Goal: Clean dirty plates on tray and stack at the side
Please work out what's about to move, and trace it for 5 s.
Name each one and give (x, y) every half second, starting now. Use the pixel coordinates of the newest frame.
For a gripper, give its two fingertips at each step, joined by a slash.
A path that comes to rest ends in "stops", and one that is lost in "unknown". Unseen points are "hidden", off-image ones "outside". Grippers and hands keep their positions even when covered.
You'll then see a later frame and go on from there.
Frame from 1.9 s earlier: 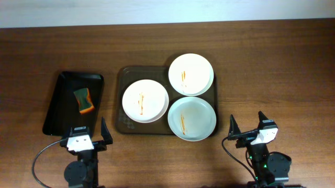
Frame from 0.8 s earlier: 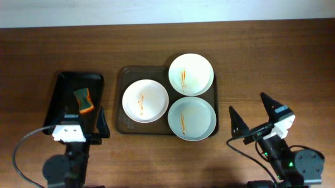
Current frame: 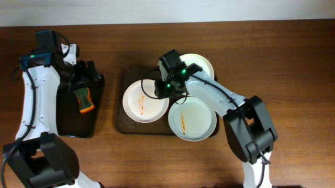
green and orange sponge: (84, 101) (84, 101) (84, 101) (85, 102) (79, 87) (130, 97) (143, 110) (127, 96) (137, 98) (120, 88) (103, 78)
pinkish white plate: (146, 101) (142, 99) (140, 99) (140, 99) (140, 99) (139, 100) (141, 101) (138, 100) (138, 98) (142, 92) (146, 85)
robot's left gripper: (71, 81)/(96, 75) (67, 84)/(92, 76) (80, 94)/(93, 89) (81, 100)/(87, 98) (76, 78)/(76, 78) (130, 93)/(130, 93) (143, 109)/(143, 109) (125, 90)/(125, 90) (135, 94)/(135, 94) (112, 63)/(112, 63) (91, 66)/(91, 66)
robot's right gripper: (156, 94)/(165, 93) (165, 98)/(167, 98) (161, 99)/(161, 99) (161, 99)/(161, 99) (161, 98)/(161, 98) (160, 99)/(160, 99) (160, 99)/(160, 99) (159, 98)/(159, 98) (159, 99)/(159, 99) (156, 100)/(159, 100) (170, 84)/(171, 84)

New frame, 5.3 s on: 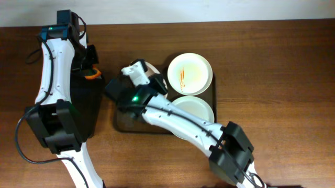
green and orange sponge: (93, 73) (92, 74) (93, 74) (97, 74) (98, 74) (98, 74) (104, 76) (119, 93) (133, 109) (138, 103) (134, 107)
pinkish white plate: (148, 81) (143, 83) (207, 79) (244, 90) stops
pale blue plate: (190, 118) (190, 118) (190, 118) (190, 118) (184, 116) (160, 112) (139, 109) (139, 108) (142, 106) (144, 101) (142, 106)
robot's left gripper: (91, 66)/(91, 66) (89, 66)/(89, 66) (92, 67)/(92, 67) (94, 67)/(94, 67) (96, 67)/(96, 67) (96, 67)/(96, 67) (98, 67)/(98, 67) (129, 96)/(129, 96) (140, 107)/(140, 107) (136, 110)/(136, 110) (133, 90)/(133, 90)
robot's right gripper: (162, 76)/(162, 76) (157, 84)/(157, 84) (249, 74)/(249, 74) (254, 90)/(264, 98) (205, 118)/(213, 121) (169, 115)/(170, 116) (159, 108)/(164, 109) (164, 108)/(164, 108) stops

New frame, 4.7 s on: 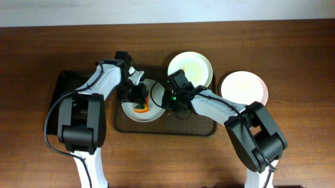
green and orange sponge: (142, 104) (129, 109) (138, 106) (126, 65) (125, 66) stops
pale blue plate: (144, 100) (141, 110) (141, 105) (141, 107) (171, 97) (209, 86) (237, 88) (245, 92) stops
cream plate: (190, 73) (190, 73) (190, 73) (190, 73) (190, 73) (190, 73) (190, 73) (190, 73) (190, 73) (182, 85) (163, 102)
robot's left gripper: (143, 102)/(143, 102) (129, 106)/(129, 106) (138, 105)/(138, 105) (126, 57)/(126, 57) (126, 59)/(126, 59) stops
robot's right gripper: (165, 106)/(165, 106) (163, 107)/(163, 107) (163, 107)/(163, 107) (163, 109)/(163, 109) (184, 88)/(184, 88) (196, 89)/(196, 89) (260, 88)/(274, 98) (207, 85)/(212, 88) (187, 93)/(193, 96) (202, 91)/(204, 93) (172, 105)/(187, 108)

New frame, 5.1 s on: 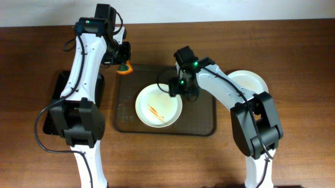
green and orange sponge: (125, 68) (131, 80) (137, 92) (148, 102) (144, 83) (150, 97) (153, 91) (144, 102) (153, 103) (137, 92) (130, 81)
cream plate: (159, 105) (156, 101) (153, 96) (152, 93) (152, 89) (153, 91) (151, 93) (149, 98) (149, 97) (149, 96) (155, 98)
robot's left gripper: (125, 61)/(125, 61) (125, 61)/(125, 61) (134, 87)/(134, 87) (148, 99)/(148, 99) (143, 76)/(143, 76) (150, 100)/(150, 100) (148, 78)/(148, 78) (147, 101)/(147, 101) (155, 102)/(155, 102) (134, 82)/(134, 82) (130, 67)/(130, 67)
robot's right gripper: (169, 94)/(184, 95) (175, 103)/(175, 103) (174, 96)/(174, 96) (174, 95)/(174, 95) (174, 95)/(174, 95) (174, 96)/(174, 96) (173, 96)/(173, 96) (171, 98)/(171, 98) (171, 98)/(171, 98) (170, 98)/(170, 98) (169, 95)/(170, 96)

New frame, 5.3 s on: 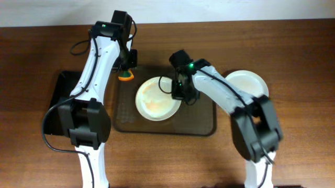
green and orange sponge: (126, 75) (125, 81) (125, 81) (125, 81) (87, 84) (83, 94) (80, 103) stops
cream plate: (158, 99) (174, 76) (171, 98) (249, 86) (244, 91) stops
robot's left gripper: (127, 68)/(127, 68) (125, 75)/(125, 75) (125, 75)/(125, 75) (125, 75)/(125, 75) (89, 80)/(89, 80) (63, 99)/(87, 88) (79, 64)/(106, 55) (79, 64)/(106, 55) (79, 64)/(106, 55) (79, 64)/(106, 55) (57, 45)/(93, 43)
robot's right gripper: (180, 99)/(180, 99) (189, 77)/(189, 77) (191, 91)/(192, 90) (270, 95)/(270, 95) (235, 86)/(248, 93) (233, 84)/(246, 91) (257, 84)/(288, 94) (244, 82)/(273, 84) (227, 117)/(251, 114) stops

